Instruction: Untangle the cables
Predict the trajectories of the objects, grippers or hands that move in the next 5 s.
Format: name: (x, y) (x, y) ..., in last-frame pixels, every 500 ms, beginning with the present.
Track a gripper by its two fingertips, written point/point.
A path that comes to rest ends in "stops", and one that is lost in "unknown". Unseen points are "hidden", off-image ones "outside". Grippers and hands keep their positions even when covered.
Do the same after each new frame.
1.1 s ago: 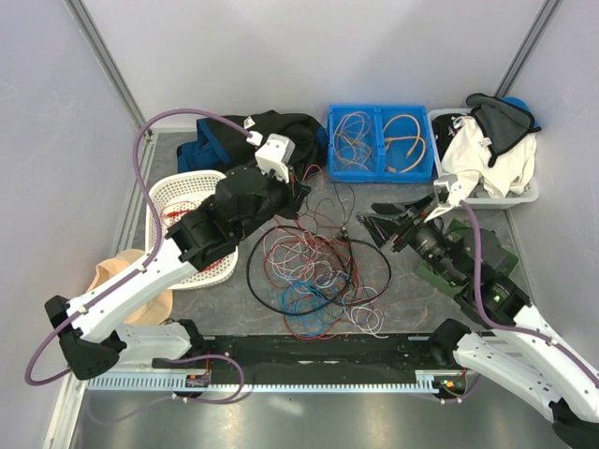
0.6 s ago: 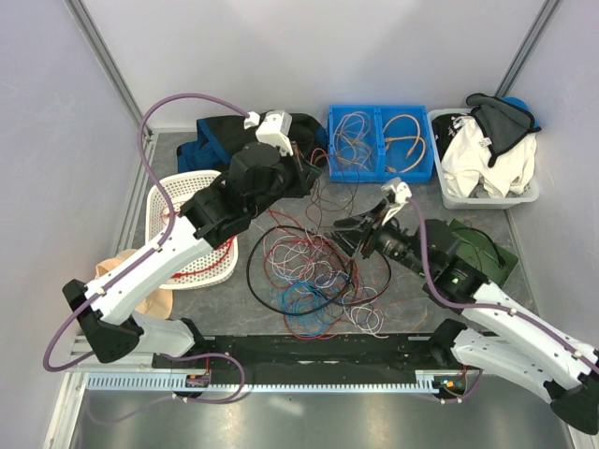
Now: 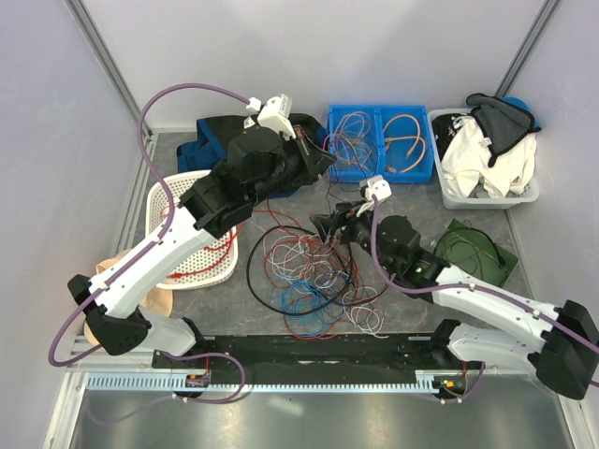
thin red wire: (339, 181) (334, 190) (330, 202) (336, 235) (341, 243) (342, 245) (342, 246) (325, 205) (304, 156) (274, 115) (219, 121)
robot's left gripper: (334, 158)/(334, 158) (320, 176)/(320, 176) (253, 201)/(283, 197) (315, 242)/(325, 259) (344, 261)/(352, 281) (347, 260)/(358, 272) (361, 254)/(365, 259) (353, 223)/(353, 223) (321, 183)/(321, 183) (247, 86)/(247, 86) (155, 60)/(155, 60)
robot's right gripper: (312, 216)/(336, 205) (323, 205)/(323, 205) (334, 211)/(334, 211) (333, 214)/(333, 214) (333, 215)/(333, 215) (332, 215)/(332, 215) (331, 213)/(331, 213) (339, 210)/(369, 204) (373, 212)/(403, 207) (369, 225)/(398, 220) (353, 240)/(380, 232)

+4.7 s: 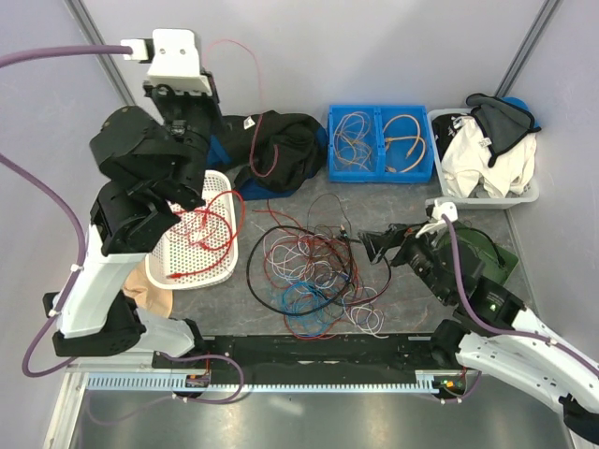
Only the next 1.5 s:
thin red wire: (248, 114) (199, 126) (186, 177) (194, 222)
robot's left gripper: (211, 73)/(211, 73) (147, 72)/(147, 72) (153, 136)/(153, 136) (167, 213)/(189, 205)
robot's right gripper: (360, 231)/(388, 225) (352, 240)/(379, 232) (350, 241)/(378, 232) (347, 243)/(375, 234)

